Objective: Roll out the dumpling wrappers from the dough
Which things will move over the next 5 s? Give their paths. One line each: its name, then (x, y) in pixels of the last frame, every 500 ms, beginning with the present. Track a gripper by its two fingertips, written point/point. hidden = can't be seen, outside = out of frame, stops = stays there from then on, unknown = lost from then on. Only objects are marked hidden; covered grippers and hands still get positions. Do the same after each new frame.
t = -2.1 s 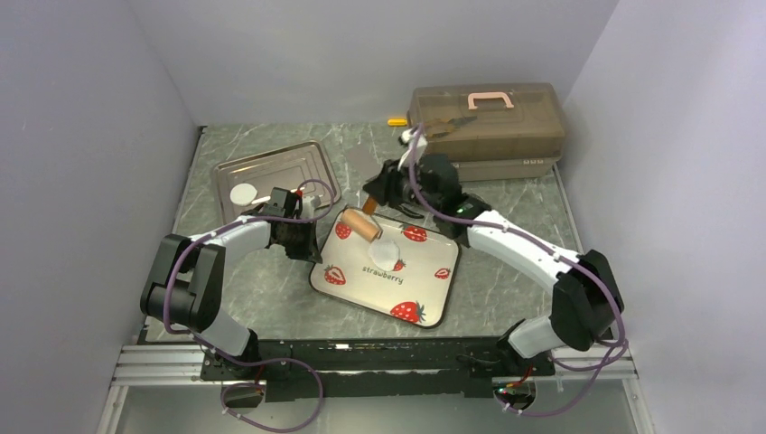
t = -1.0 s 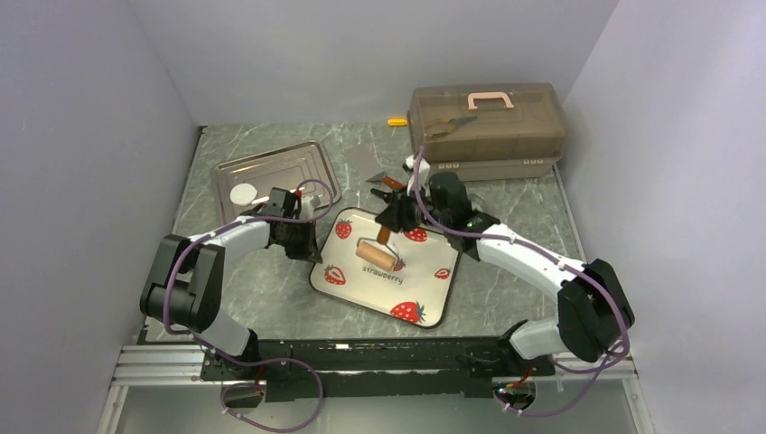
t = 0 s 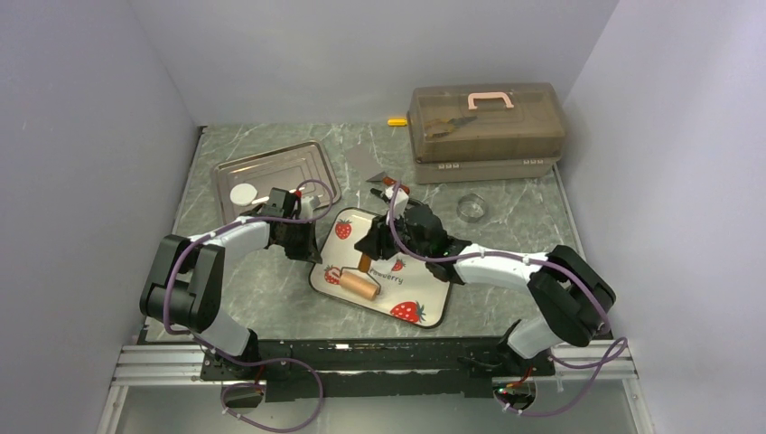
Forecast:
wooden dough roller: (360, 277) (368, 265) (375, 265) (373, 266) (393, 245) (426, 244) (382, 231) (373, 271) (366, 223) (367, 248) (358, 265)
robot's right gripper: (356, 244)/(363, 241) (360, 194)/(366, 188) (361, 245)/(367, 239) (362, 225)/(369, 219) (391, 214)/(400, 212) (427, 215)/(437, 213) (377, 204)/(386, 200) (366, 241)/(373, 236) (359, 200)/(366, 194) (362, 228)/(369, 222) (349, 251)/(355, 244)

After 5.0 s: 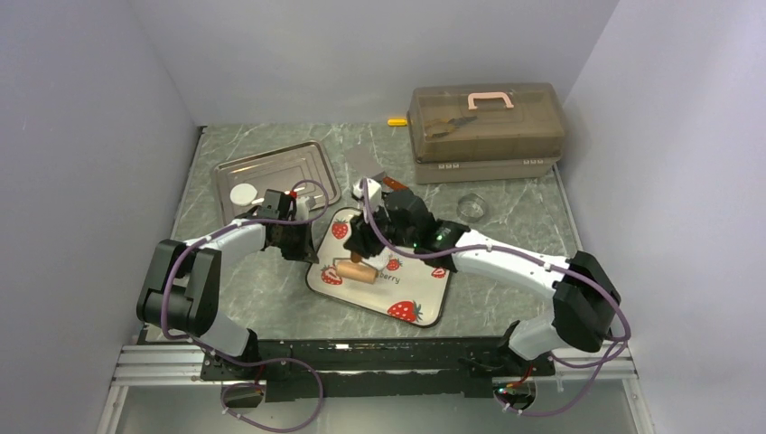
wooden dough roller: (357, 266) (363, 246) (395, 246) (412, 240) (414, 242) (415, 243) (400, 245) (377, 258) (359, 245) (358, 244) (352, 263)
robot's right gripper: (344, 244)/(350, 236) (367, 209)/(376, 205) (395, 220)/(405, 219) (415, 215)/(425, 214) (387, 216)/(396, 215) (419, 213)/(428, 214) (391, 213)/(400, 211) (361, 247)/(368, 242) (349, 213)/(356, 207) (355, 221)/(363, 217) (349, 234)/(357, 231)

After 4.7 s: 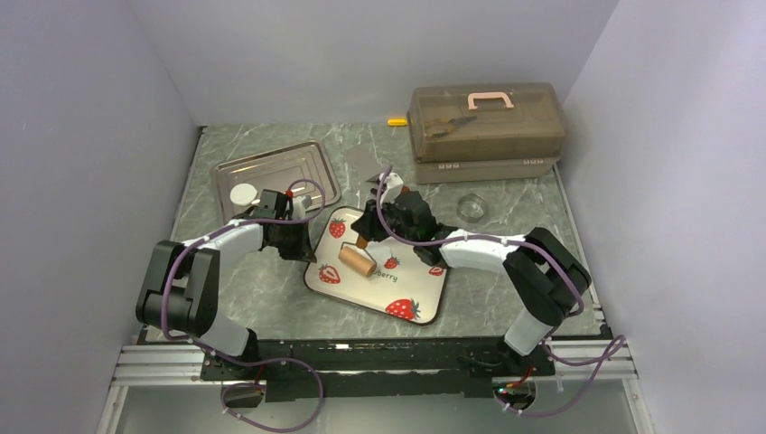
wooden dough roller: (359, 254) (345, 271) (369, 248) (365, 254) (358, 266) (358, 275) (370, 267) (379, 268) (377, 281) (373, 282) (369, 284)
robot's right gripper: (354, 229)/(361, 225) (336, 242)/(342, 238) (363, 214)/(370, 212) (373, 218)/(381, 217) (358, 236)/(366, 234) (352, 223)/(357, 219) (381, 223)/(387, 219) (368, 245)/(375, 240) (369, 247)/(375, 242) (368, 228)/(374, 224) (352, 261)/(358, 255)

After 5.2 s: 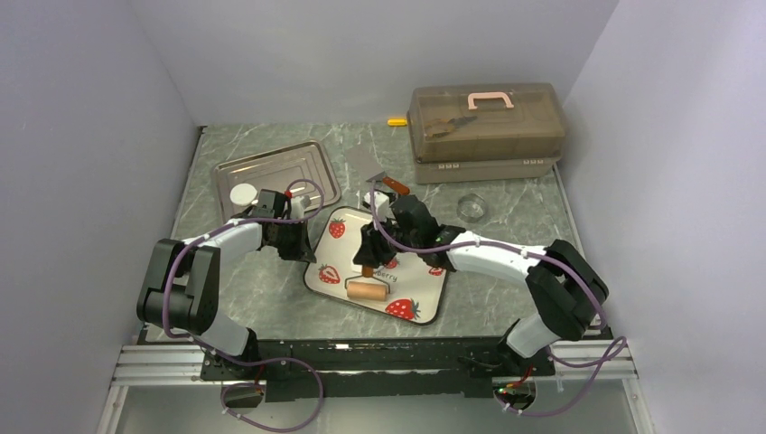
wooden dough roller: (367, 284) (355, 246) (355, 275) (352, 255) (382, 236) (399, 238) (377, 252) (407, 242) (376, 237) (359, 277) (367, 274)
robot's right gripper: (353, 260)/(359, 254) (354, 217)/(362, 213) (349, 250)/(356, 246) (347, 225)/(354, 221) (383, 210)/(391, 210) (399, 210)/(408, 209) (371, 227)/(380, 225) (406, 216)/(416, 215) (372, 213)/(380, 209) (349, 252)/(356, 246) (354, 245)/(361, 241)

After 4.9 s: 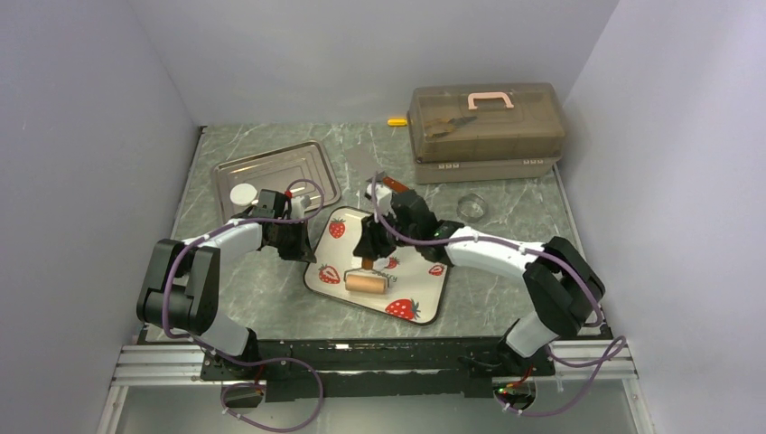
wooden dough roller: (366, 277) (371, 252) (363, 283) (368, 259) (364, 267) (361, 278) (362, 272) (364, 267) (365, 260) (366, 254) (359, 276)
robot's right gripper: (353, 251)/(360, 247) (362, 227)/(369, 224) (352, 257)/(359, 253) (358, 214)/(365, 210) (354, 241)/(361, 237) (350, 251)/(358, 247) (359, 220)/(367, 218) (356, 237)/(364, 234) (349, 229)/(357, 225) (359, 225)/(367, 222) (346, 258)/(353, 254)

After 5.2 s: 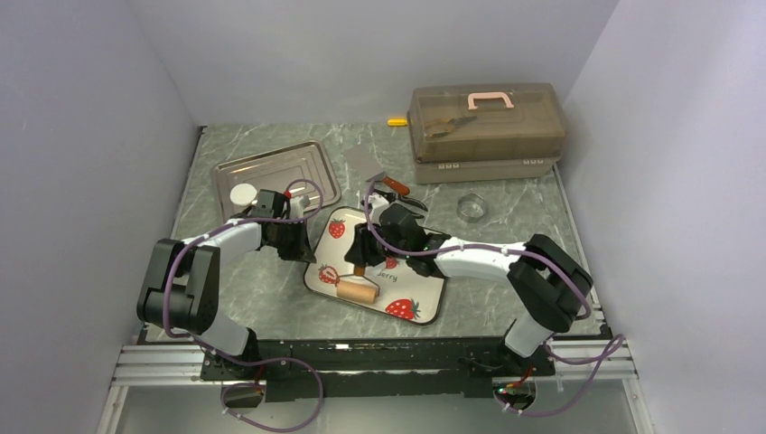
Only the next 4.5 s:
wooden dough roller: (357, 284) (358, 282) (360, 281) (364, 272) (382, 248) (397, 240) (383, 247) (375, 260) (368, 270) (366, 260)
robot's right gripper: (345, 258)/(353, 254) (363, 221)/(370, 218) (352, 245)/(359, 242) (346, 245)/(353, 243) (373, 224)/(381, 224) (407, 211)/(415, 212) (373, 220)/(380, 217) (362, 237)/(369, 234) (356, 246)/(363, 241) (353, 216)/(360, 212)

